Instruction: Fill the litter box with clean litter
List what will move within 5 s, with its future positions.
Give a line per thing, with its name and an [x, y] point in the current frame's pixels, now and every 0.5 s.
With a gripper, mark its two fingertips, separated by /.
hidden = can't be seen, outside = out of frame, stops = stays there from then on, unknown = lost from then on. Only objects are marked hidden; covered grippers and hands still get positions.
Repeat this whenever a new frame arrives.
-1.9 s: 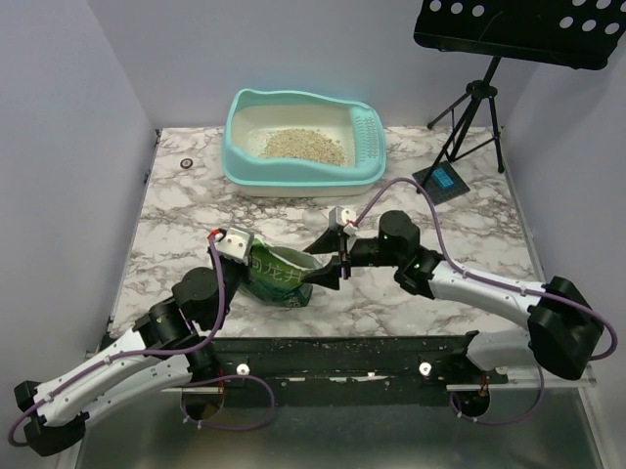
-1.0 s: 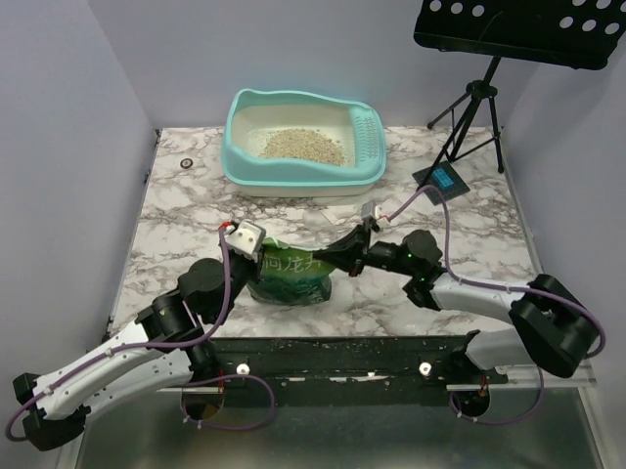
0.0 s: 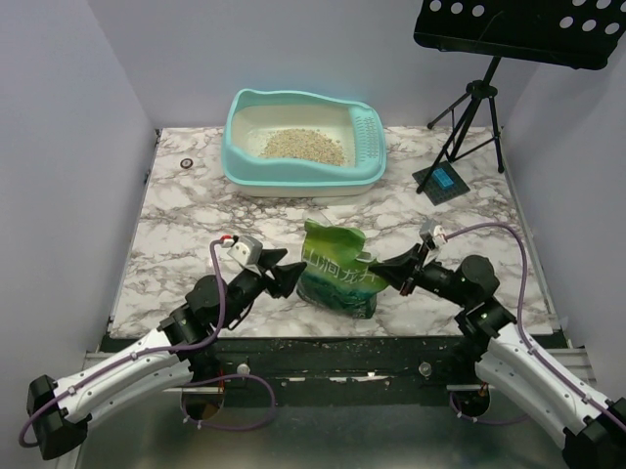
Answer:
green litter bag: [338, 272] [338, 275] [339, 275] [339, 275] [339, 279] [334, 289] [333, 301] stops
robot's left gripper: [287, 249]/[305, 261] [297, 236]/[314, 249] [322, 241]/[328, 253] [329, 251]/[330, 256] [333, 261]/[333, 261] [309, 278]/[309, 278] [302, 301]/[302, 301] stops
robot's right gripper: [371, 264]/[371, 264] [373, 274]/[373, 274] [373, 279]/[373, 279] [373, 280]/[373, 280] [371, 279]/[371, 279] [369, 293]/[369, 293] [369, 321]/[369, 321] [374, 294]/[379, 290] [347, 307]/[350, 293] [334, 320]/[337, 302] [340, 323]/[341, 318]

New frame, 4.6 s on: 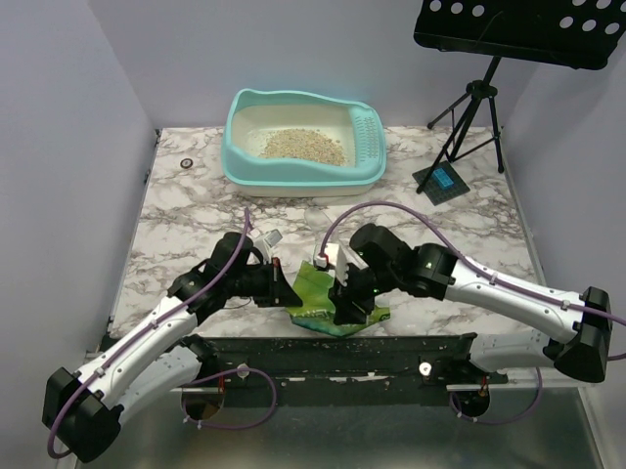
green litter bag: [335, 303] [335, 303] [335, 292] [340, 290] [343, 295] [345, 303] [332, 295] [317, 281] stops
robot's left gripper: [301, 302]/[301, 302] [301, 302]/[301, 302] [274, 241]/[286, 247] [306, 264]/[314, 283] [328, 276]/[332, 301] [333, 292]/[334, 301] [319, 279]/[319, 279] [306, 273]/[306, 273] stops
robot's right gripper: [334, 322]/[337, 305] [340, 319]/[340, 319] [343, 300]/[343, 300] [347, 297]/[347, 297] [350, 301]/[350, 301] [352, 301]/[352, 301] [340, 277]/[340, 277] [326, 273]/[328, 265] [355, 261]/[359, 240] [348, 265]/[350, 244] [345, 274]/[345, 256]

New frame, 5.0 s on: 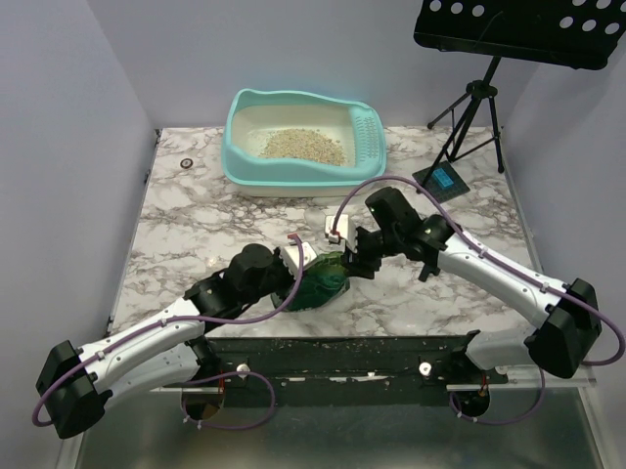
green litter bag: [313, 280] [314, 280] [327, 278] [327, 281] [328, 281] [327, 277] [325, 273] [319, 273] [315, 265] [316, 259] [319, 258]
robot's left gripper: [305, 270]/[305, 270] [304, 270]/[304, 270] [317, 267]/[317, 267] [326, 255]/[328, 262] [330, 267]/[332, 276] [320, 258]/[323, 266] [317, 257]/[317, 257] [309, 261]/[309, 261] [299, 253]/[299, 253] [303, 245]/[303, 245] [311, 250]/[311, 250]
robot's right gripper: [345, 273]/[345, 255] [345, 265]/[345, 265] [359, 267]/[359, 267] [358, 268]/[358, 268] [358, 269]/[358, 269] [357, 267]/[357, 267] [355, 260]/[355, 260] [350, 260]/[353, 253] [408, 227]/[428, 229] [440, 259]/[456, 271] [435, 259]/[447, 268]

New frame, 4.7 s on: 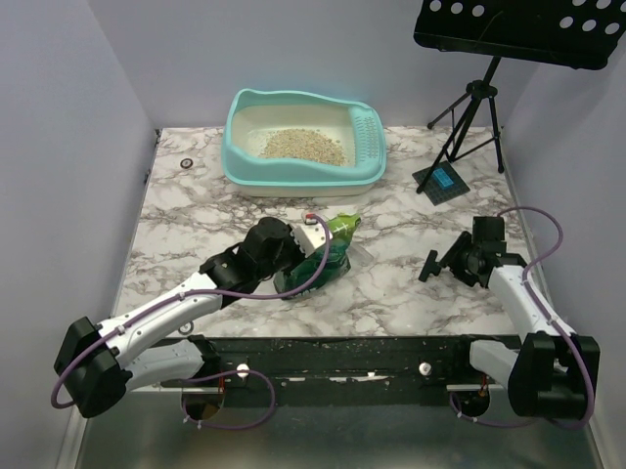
black bag clip: [430, 266] [428, 263] [426, 261] [421, 254] [406, 232] [389, 215] [371, 227] [361, 230] [354, 232] [350, 242] [351, 249]
robot's left gripper: [306, 247]/[306, 247] [311, 250]/[311, 250] [310, 250]/[310, 250] [308, 242]/[311, 246] [311, 213]/[317, 221] [335, 215]/[339, 220] [351, 212]/[354, 216] [352, 211]/[355, 214] [351, 216]/[351, 216] [345, 227]/[345, 227] [350, 233]/[350, 233]
robot's right gripper: [441, 263]/[455, 274] [434, 260]/[443, 268] [435, 262]/[437, 263] [434, 255]/[434, 255] [433, 216]/[433, 216] [399, 212]/[399, 212] [380, 222]/[380, 222] [371, 226]/[371, 226] [366, 231]/[368, 224] [369, 249]/[371, 234] [359, 257]/[359, 241]

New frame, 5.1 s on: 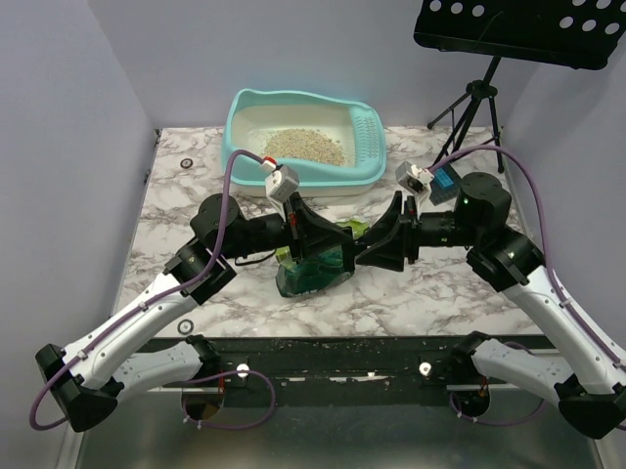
black bag clip: [351, 249] [351, 241] [350, 233] [347, 215] [342, 216] [341, 220] [343, 220] [345, 222] stops
robot's left gripper: [350, 234]/[350, 234] [351, 236]/[351, 236] [344, 231]/[347, 239] [303, 234]/[309, 240] [302, 247]/[307, 253] [304, 254]/[304, 254] [303, 256]/[303, 256] [302, 234]/[310, 245] [301, 241]/[309, 253] [308, 252]/[308, 252] [307, 253]/[307, 253]
robot's right gripper: [356, 259]/[356, 243] [353, 254]/[354, 246] [355, 249]/[355, 249] [352, 211]/[352, 211] [347, 216]/[347, 216] [343, 218]/[343, 218] [347, 220]/[347, 220] [349, 221]/[349, 221] [350, 225]/[350, 225] [352, 225]/[352, 225] [344, 221]/[344, 221]

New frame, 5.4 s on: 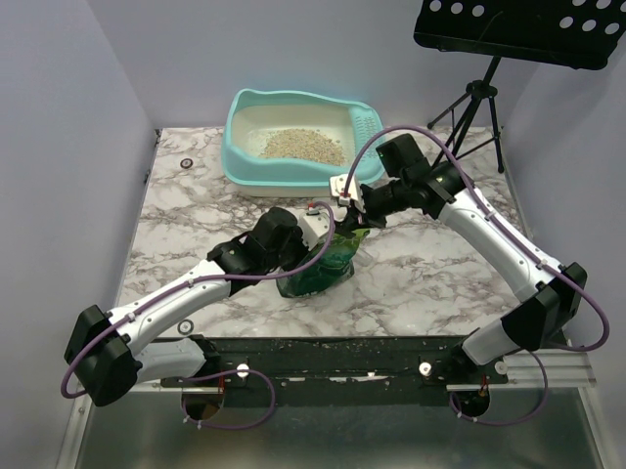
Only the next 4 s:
black bag clip: [345, 227] [343, 232] [342, 237] [342, 242] [342, 247] stops
robot's left gripper: [307, 253]/[307, 253] [307, 253]/[307, 253] [307, 254]/[307, 254] [306, 256]/[306, 256] [303, 257]/[303, 257] [301, 257]/[301, 257] [294, 242]/[311, 262] [275, 198]/[307, 219] [267, 187]/[302, 204]
robot's right gripper: [343, 226]/[343, 226] [338, 232]/[338, 232] [342, 238]/[342, 238] [352, 244]/[352, 244] [347, 252]/[347, 247] [341, 264]/[343, 232] [354, 227]/[374, 195] [377, 202]/[412, 187] [390, 198]/[427, 190]

